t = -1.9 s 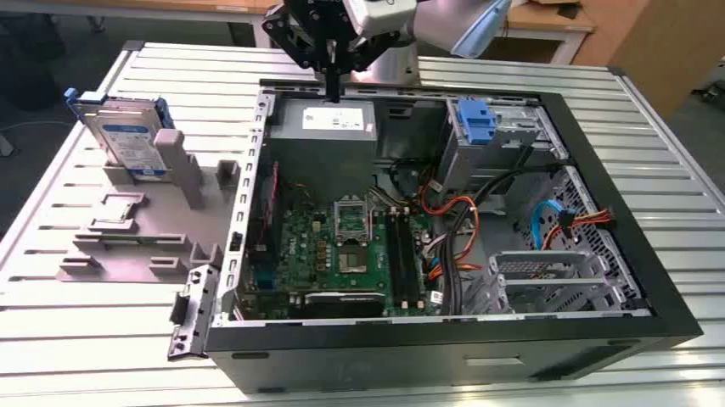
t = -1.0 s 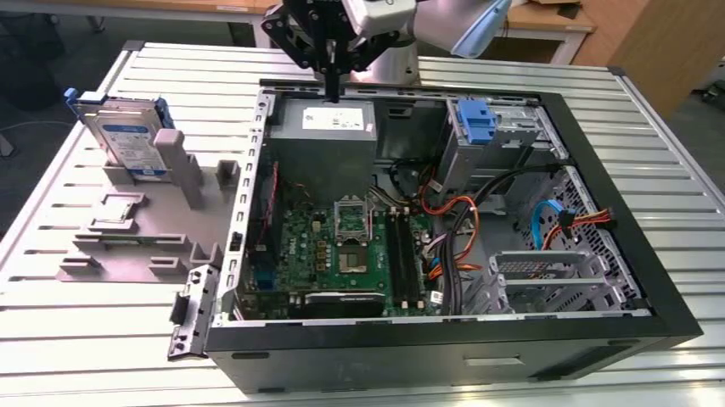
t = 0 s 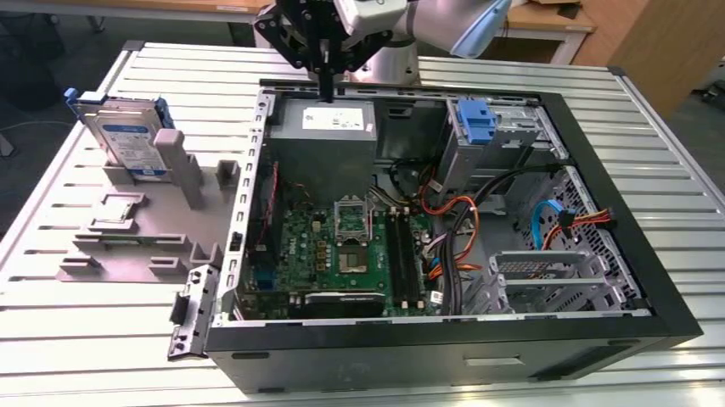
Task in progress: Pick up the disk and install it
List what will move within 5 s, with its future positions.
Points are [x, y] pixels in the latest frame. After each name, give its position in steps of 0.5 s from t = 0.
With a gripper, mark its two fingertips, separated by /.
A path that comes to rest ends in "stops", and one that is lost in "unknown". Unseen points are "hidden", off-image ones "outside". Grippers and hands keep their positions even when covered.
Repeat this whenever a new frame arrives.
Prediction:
gripper: [328, 98]/[327, 98] [325, 98]/[325, 98] [320, 98]/[320, 98] [315, 98]/[315, 98] [307, 96]/[307, 96] [298, 95]/[298, 95] [290, 94]/[290, 94] [286, 94]/[286, 94] [280, 94]/[280, 94] [276, 94]/[275, 94] [272, 94]/[272, 94]

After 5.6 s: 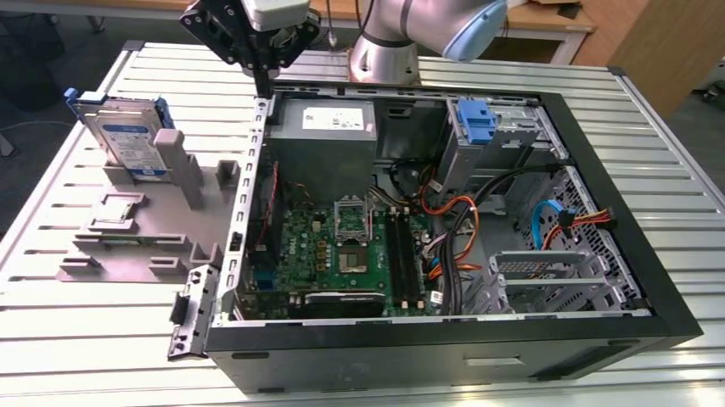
gripper: [269, 94]/[268, 94] [263, 94]/[263, 94] [260, 93]/[260, 93] [257, 92]/[257, 92] [253, 92]/[253, 92] [249, 91]/[249, 91] [246, 91]/[245, 91] [242, 91]/[242, 91] [238, 91]/[238, 91] [234, 90]/[234, 90] [231, 90]/[231, 90]

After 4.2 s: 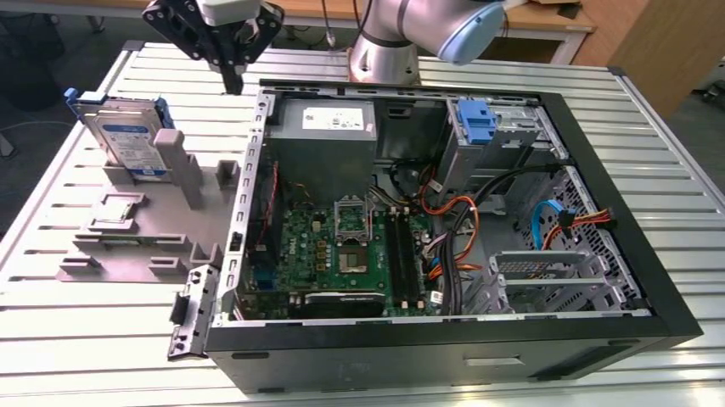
gripper: [237, 91]/[237, 90] [233, 90]/[233, 90] [230, 90]/[229, 90] [226, 90]/[226, 90] [223, 90]/[223, 90] [220, 90]/[220, 90] [217, 90]/[216, 90] [213, 90]/[213, 90] [208, 90]/[208, 90] [204, 89]/[204, 89] [199, 89]/[199, 89]

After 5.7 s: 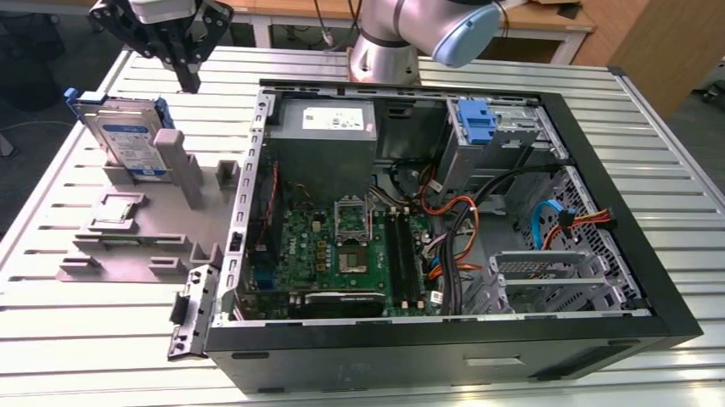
gripper: [194, 89]/[194, 89] [190, 88]/[190, 88] [186, 88]/[186, 88] [182, 87]/[182, 87] [178, 86]/[178, 86] [174, 85]/[173, 85] [168, 84]/[168, 84] [161, 83]/[161, 83] [155, 83]/[155, 83] [150, 82]/[149, 82] [144, 82]/[144, 82]

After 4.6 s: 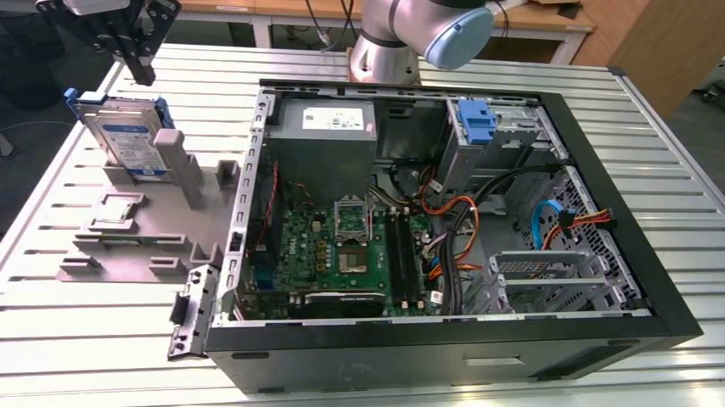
gripper: [148, 82]/[148, 82] [143, 82]/[143, 82] [142, 82]/[142, 82] [140, 83]/[139, 83] [133, 83]/[133, 83] [129, 83]/[129, 83] [125, 83]/[125, 83] [119, 83]/[119, 83] [113, 82]/[113, 82] [108, 79]/[108, 79] [99, 78]/[99, 78]

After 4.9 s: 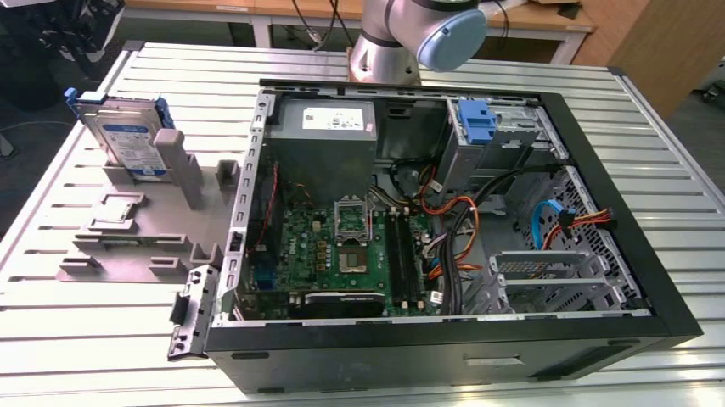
gripper: [101, 79]/[101, 79] [92, 78]/[91, 78] [85, 78]/[85, 78] stops

